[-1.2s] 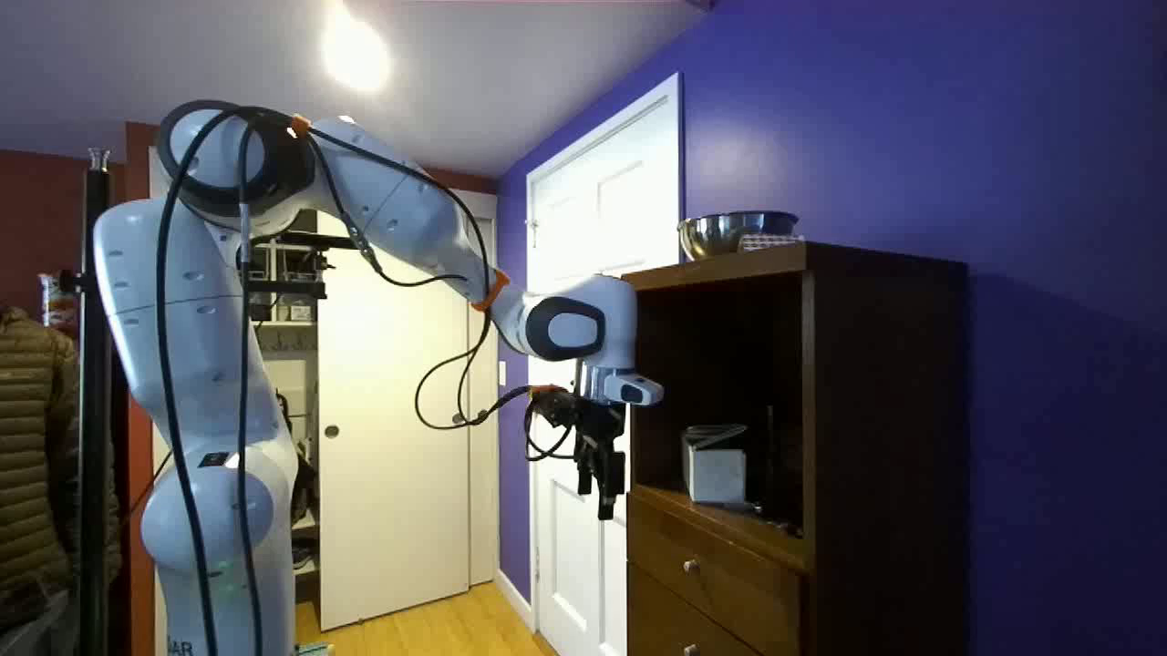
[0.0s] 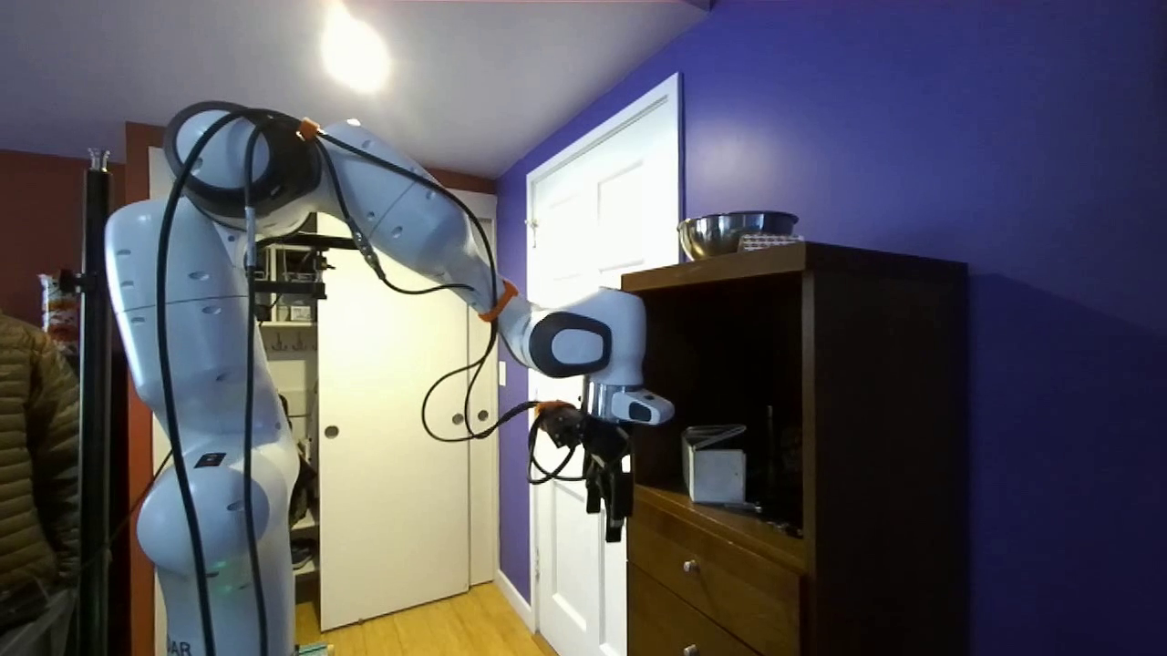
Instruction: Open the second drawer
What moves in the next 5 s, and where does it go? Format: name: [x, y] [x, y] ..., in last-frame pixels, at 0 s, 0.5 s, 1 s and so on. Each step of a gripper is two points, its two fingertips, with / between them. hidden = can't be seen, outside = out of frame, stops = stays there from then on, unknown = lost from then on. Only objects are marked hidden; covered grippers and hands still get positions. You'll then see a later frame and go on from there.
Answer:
gripper: [612, 540]/[594, 514] [613, 654]/[602, 610] outside/[603, 617] [609, 642]/[587, 597] [624, 642]/[597, 599] outside/[619, 629] outside/[636, 631] outside/[652, 635] outside/[667, 644] outside/[680, 654] outside

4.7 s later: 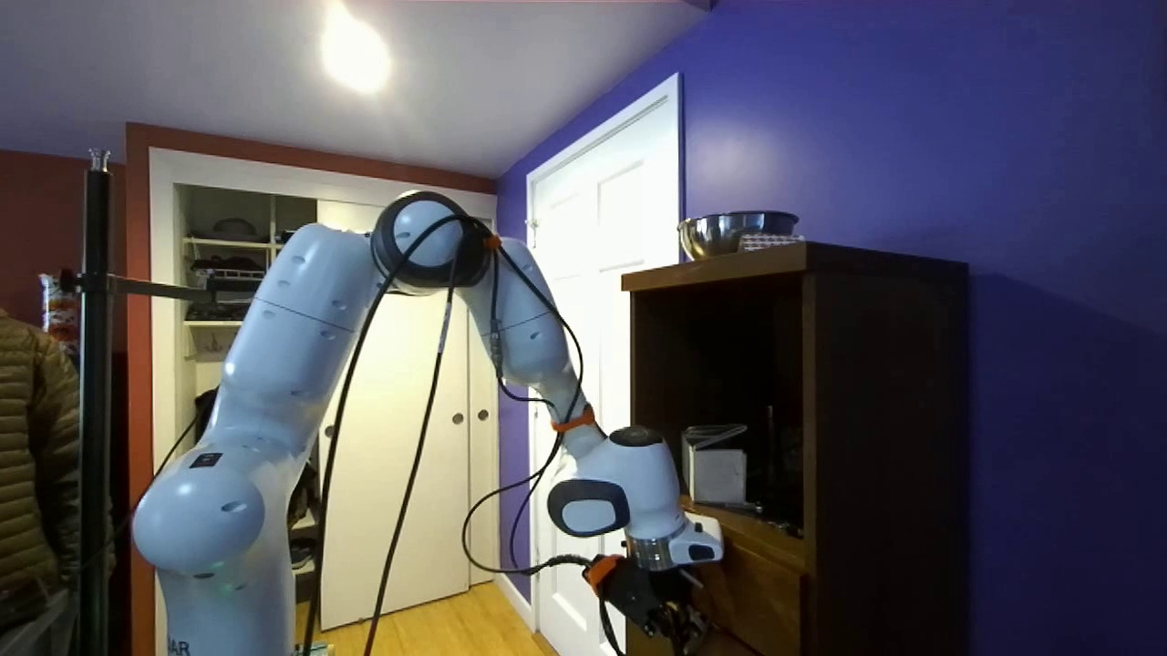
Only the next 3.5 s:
dark wooden drawer with knob: [675, 627] [650, 629] [634, 629] [629, 629] [629, 629] [626, 629] stops
gripper: outside outside outside/[594, 648] [590, 612]/[560, 565] [628, 627]/[593, 588] outside/[594, 652] outside/[577, 649] [631, 625]/[605, 584]

